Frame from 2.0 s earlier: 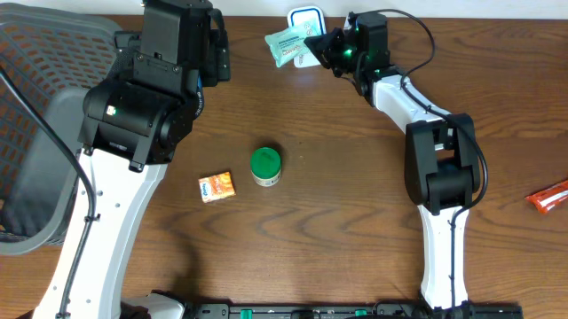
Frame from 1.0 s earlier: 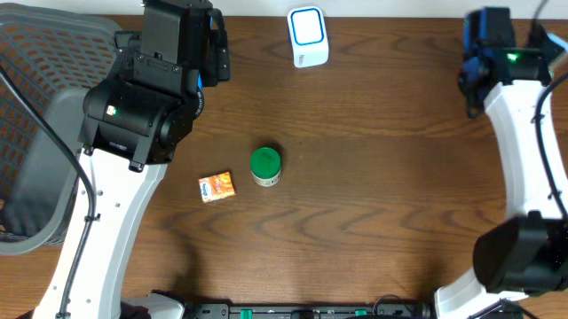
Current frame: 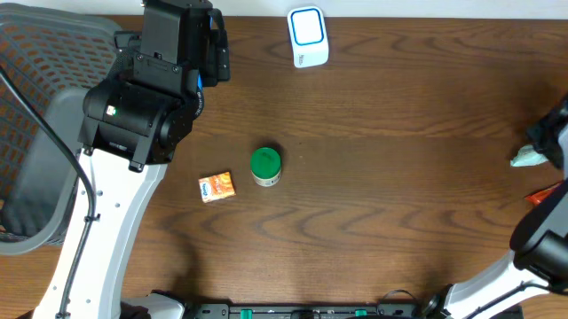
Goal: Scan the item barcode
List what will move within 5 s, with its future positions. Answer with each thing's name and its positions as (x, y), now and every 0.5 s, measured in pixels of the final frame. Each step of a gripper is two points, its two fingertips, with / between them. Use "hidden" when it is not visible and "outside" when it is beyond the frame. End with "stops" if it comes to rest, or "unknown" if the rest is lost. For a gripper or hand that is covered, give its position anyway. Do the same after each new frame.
white jar with green lid: (265, 167) (265, 167) (265, 167) (265, 167) (265, 167) (265, 167) (265, 167) (266, 167) (267, 167) (274, 169) (317, 156)
robot's left gripper: (140, 41)/(203, 40) (140, 41)/(203, 40) (140, 44)/(203, 43) (93, 88)/(162, 71) (40, 143)/(111, 113) (49, 148)/(118, 118) (47, 150)/(116, 119) stops
robot's right gripper: (544, 136)/(564, 156) (510, 68)/(543, 100) (343, 93)/(380, 104) (272, 128)/(312, 125) (247, 143)/(288, 136) (244, 155)/(286, 145) (241, 173)/(281, 161) (247, 179)/(280, 170) (255, 182)/(284, 174) (262, 182)/(287, 177) (300, 163)/(326, 167)

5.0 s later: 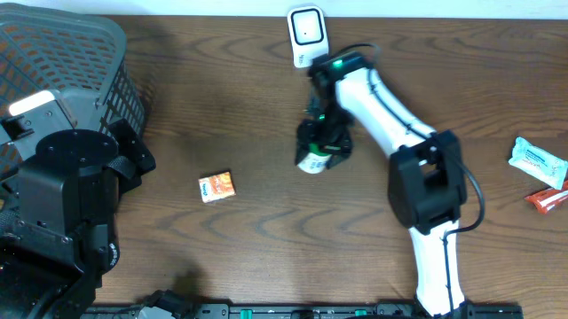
white jar with green lid: (317, 156) (358, 146) (362, 152) (362, 152) (362, 152) (341, 137) (313, 89) (297, 35) (302, 19) (304, 23) (351, 54)
robot's right gripper: (300, 163)/(326, 167) (339, 149)/(361, 159) (344, 155)/(366, 165) (344, 155)/(366, 165) (344, 155)/(366, 165) (321, 133)/(336, 149) (299, 98)/(310, 96) (286, 44)/(310, 36) (291, 11)/(316, 5) (293, 22)/(318, 17) (337, 58)/(366, 52)

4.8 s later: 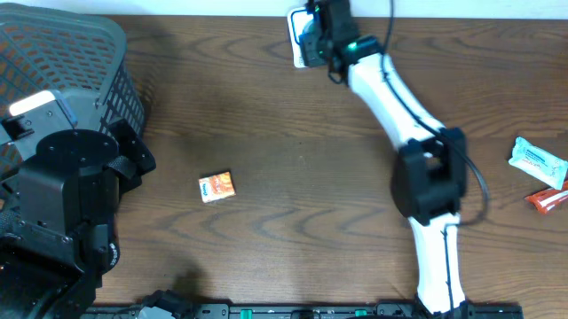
white jar with green lid: (314, 37) (406, 80) (467, 117) (505, 140) stops
small orange tissue pack: (217, 187) (217, 187) (217, 187) (217, 187) (217, 187) (217, 187) (217, 187) (217, 187) (220, 187) (239, 179) (277, 161)
robot's right gripper: (307, 42)/(332, 36) (398, 90)/(428, 88) (490, 114)/(519, 123) (489, 143)/(515, 155) (509, 98)/(548, 121) (387, 50)/(427, 61) (226, 152)/(263, 138) (194, 180)/(232, 164) (197, 187)/(234, 175) (217, 189)/(240, 182) (285, 141)/(308, 140)

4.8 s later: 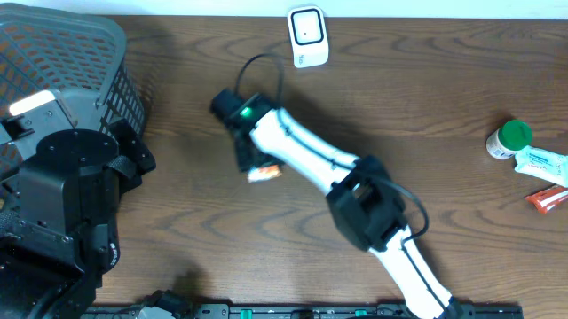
small orange tissue pack: (263, 167) (298, 151) (326, 137) (326, 137) (326, 137) (326, 139) (327, 141) (328, 143) (319, 154) (301, 155) (295, 149)
robot's right gripper: (254, 163)/(277, 159) (307, 131)/(338, 133) (314, 150)/(356, 149) (308, 123)/(350, 132) (305, 120)/(343, 130) (320, 128)/(354, 138) (310, 140)/(345, 147) (316, 142)/(341, 147) (306, 156)/(327, 160) (287, 152)/(305, 160) (281, 148)/(300, 157)

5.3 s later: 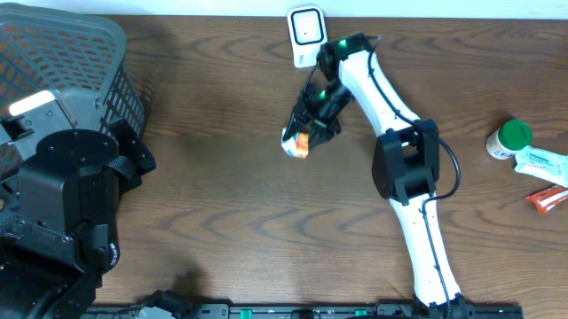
small orange tissue pack: (296, 144) (315, 105) hidden hidden hidden hidden hidden hidden (429, 121) (462, 158) (477, 165)
robot's right gripper: (286, 138)/(301, 146) (304, 99)/(324, 103) (303, 59)/(327, 59) (298, 50)/(319, 50) (294, 28)/(316, 31) (310, 11)/(330, 15) (306, 25)/(326, 28) (349, 67)/(370, 69) (423, 123)/(440, 128) (456, 160)/(476, 169) (468, 133)/(497, 150)

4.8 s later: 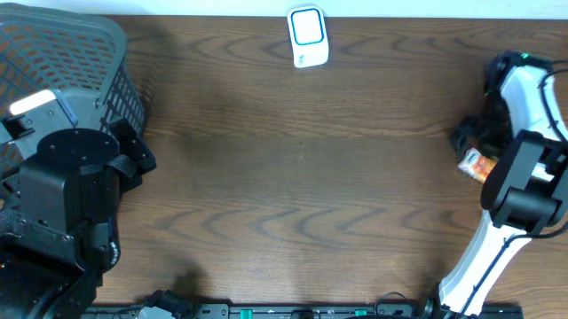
robot's right gripper: (462, 152)/(497, 171) (480, 144)/(485, 147) (472, 159)/(478, 163) (465, 152)/(472, 157) (460, 91)/(496, 119) (478, 46)/(533, 64) (555, 175)/outside outside outside (543, 289)/outside (469, 208)/(545, 203)

